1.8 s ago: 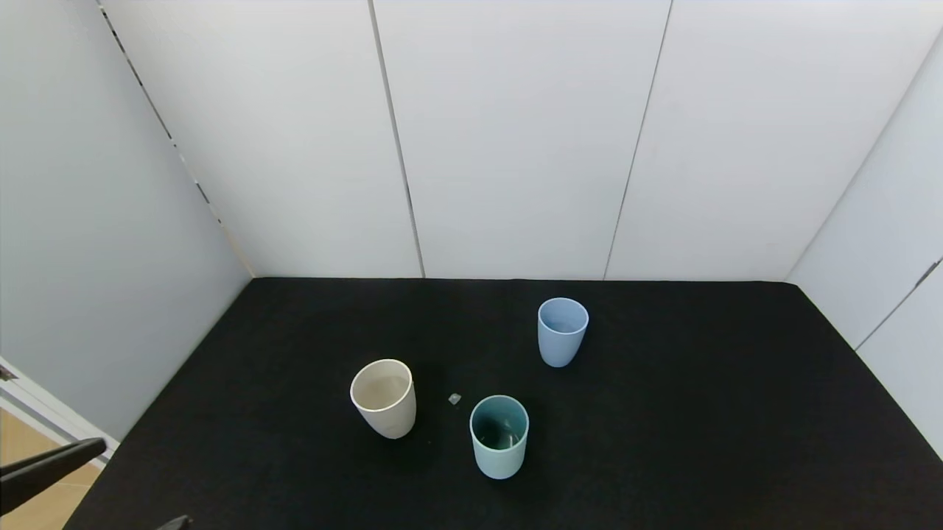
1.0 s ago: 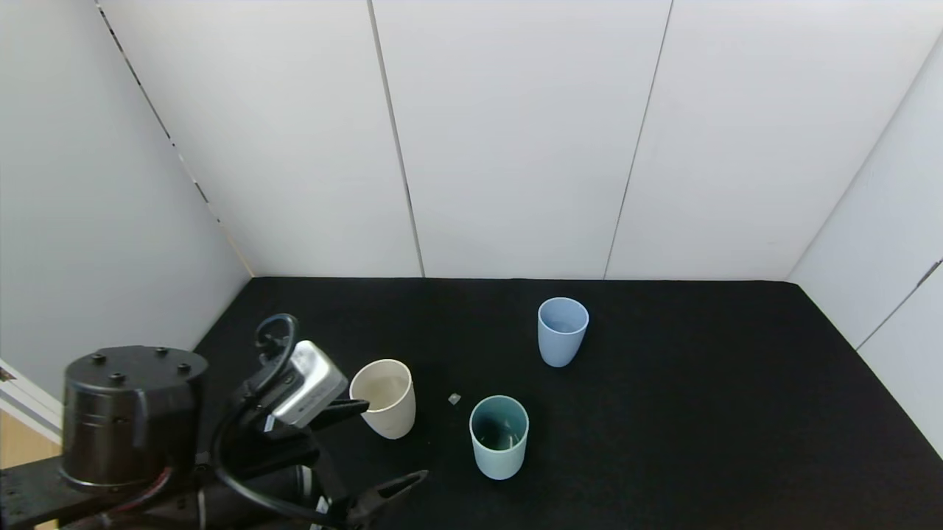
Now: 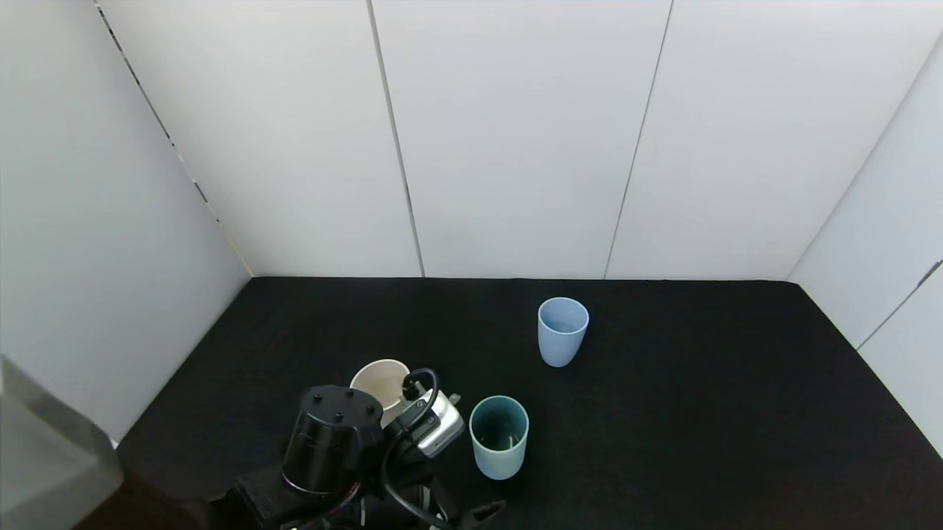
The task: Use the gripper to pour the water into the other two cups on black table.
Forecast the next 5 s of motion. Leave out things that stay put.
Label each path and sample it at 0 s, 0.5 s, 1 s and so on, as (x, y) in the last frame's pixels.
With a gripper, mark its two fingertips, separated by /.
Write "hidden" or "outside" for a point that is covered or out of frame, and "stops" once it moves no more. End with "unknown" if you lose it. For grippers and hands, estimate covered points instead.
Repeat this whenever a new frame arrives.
teal cup: (500, 437) (500, 437) (500, 437) (500, 437) (501, 438) (504, 438) (504, 434) (501, 416) (507, 358) (513, 303) (514, 283)
robot's left gripper: (445, 439)/(494, 500) (463, 433)/(511, 491) (471, 424)/(519, 478) (480, 416)/(529, 466) (486, 418)/(534, 467) (492, 425)/(526, 460) (492, 424)/(525, 458) (489, 407)/(522, 439) (499, 357)/(532, 387) (496, 301)/(528, 327) (498, 272)/(527, 299)

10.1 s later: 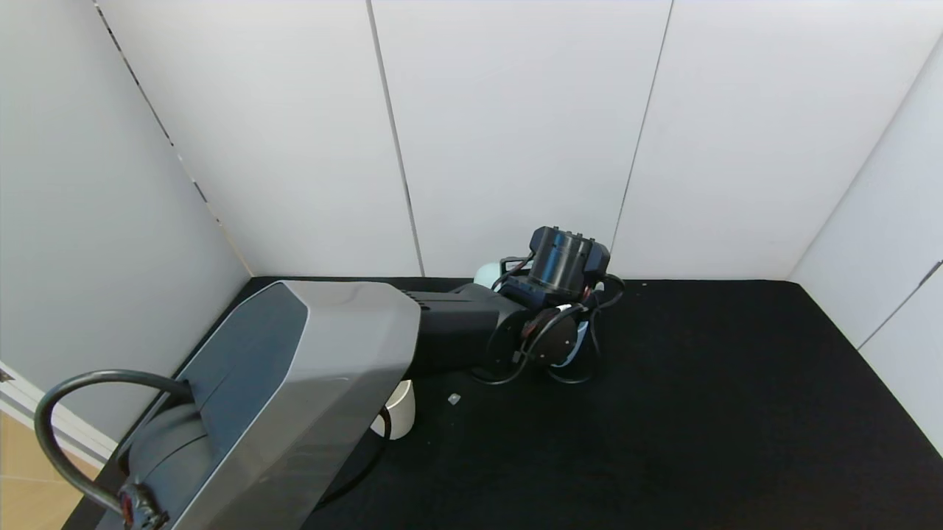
teal cup: (513, 286) (514, 286) (514, 284) (514, 278) (486, 268) (451, 258) (407, 244) (278, 258) (196, 328) (225, 356) (269, 347)
robot's left gripper: (508, 263)/(509, 303) (509, 262)/(508, 303) (508, 260)/(507, 301) (509, 254)/(512, 294) (492, 264)/(504, 303) (443, 255)/(471, 290) (362, 235)/(405, 266) (244, 264)/(302, 289) (175, 333)/(236, 362) (196, 340)/(245, 380) (244, 326)/(281, 366)

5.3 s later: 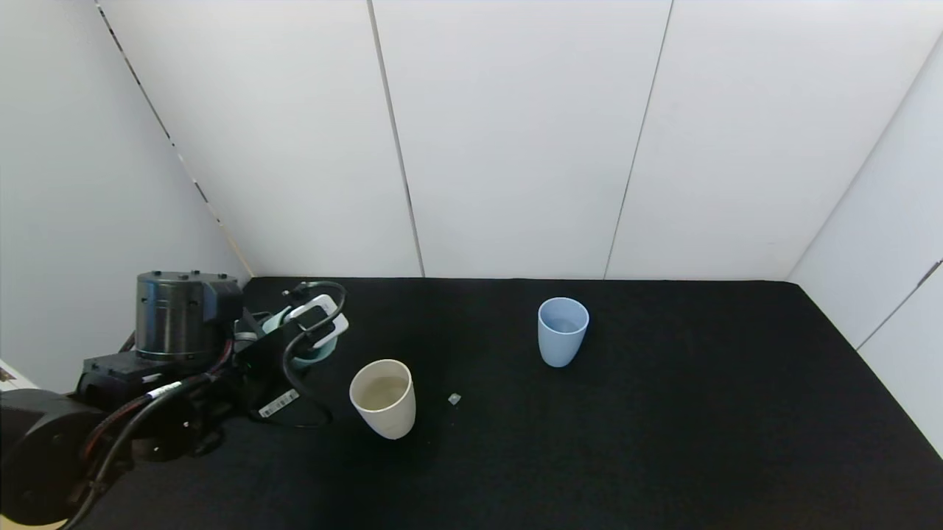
teal cup: (299, 340) (330, 335) (335, 325) (339, 315) (339, 311) (336, 312) (334, 310) (332, 306) (326, 299) (356, 281) (443, 287)
robot's left gripper: (272, 323)/(303, 364) (306, 318)/(327, 361) (313, 307)/(325, 352) (316, 289)/(319, 336) (318, 285)/(315, 332) (314, 286)/(306, 333) (314, 284)/(305, 332) (307, 281)/(309, 329) (309, 279)/(334, 324) (319, 254)/(366, 288) (426, 288)/(484, 305)

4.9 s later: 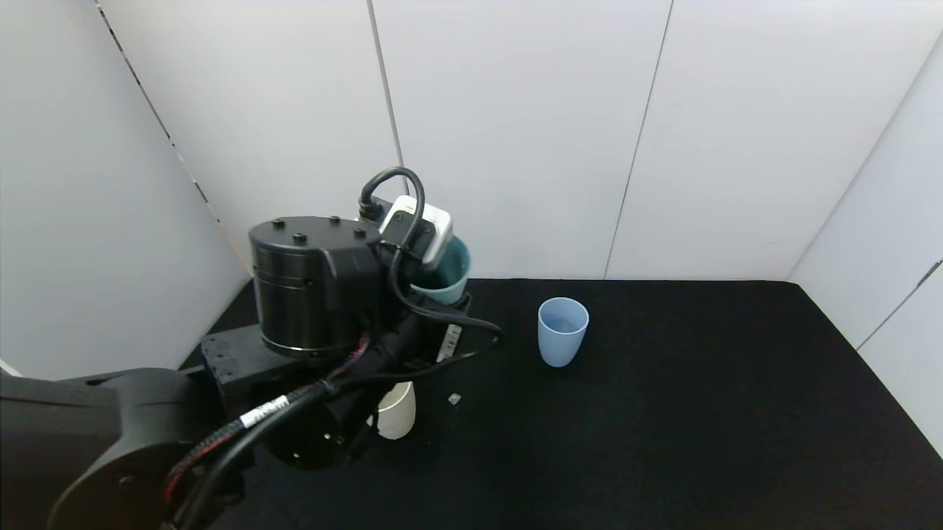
teal cup: (432, 280) (497, 340) (513, 394) (517, 410) (517, 417) (514, 415) (513, 420) stops
robot's left gripper: (413, 279)/(469, 299) (473, 353)/(529, 360) (488, 390)/(539, 398) (491, 406)/(539, 415) (490, 410)/(535, 418) (489, 410)/(534, 418) (489, 413)/(533, 421) (483, 410)/(540, 420) (475, 396)/(541, 407) (451, 353)/(529, 369) (365, 323)/(460, 342)

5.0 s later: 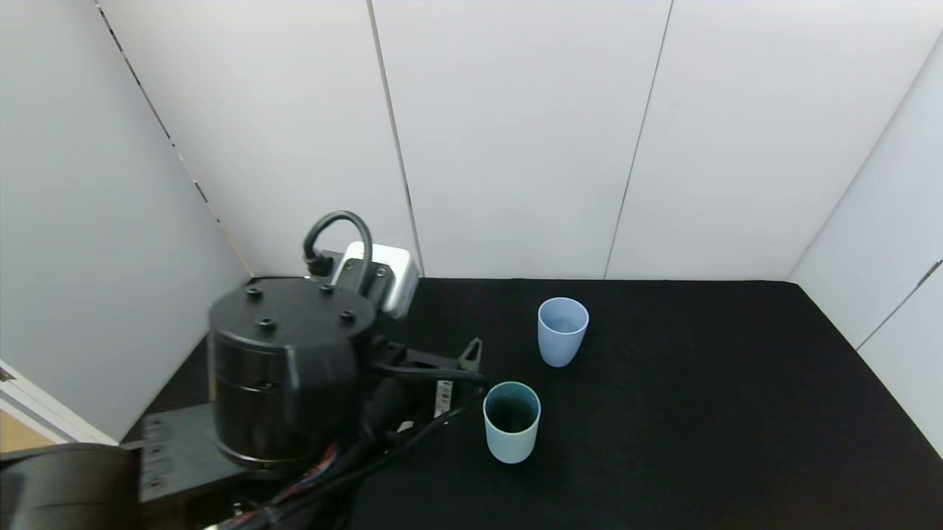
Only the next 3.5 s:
robot's left gripper: (365, 323)/(460, 342) (152, 346)/(274, 359) outside/(102, 452) outside outside outside outside outside

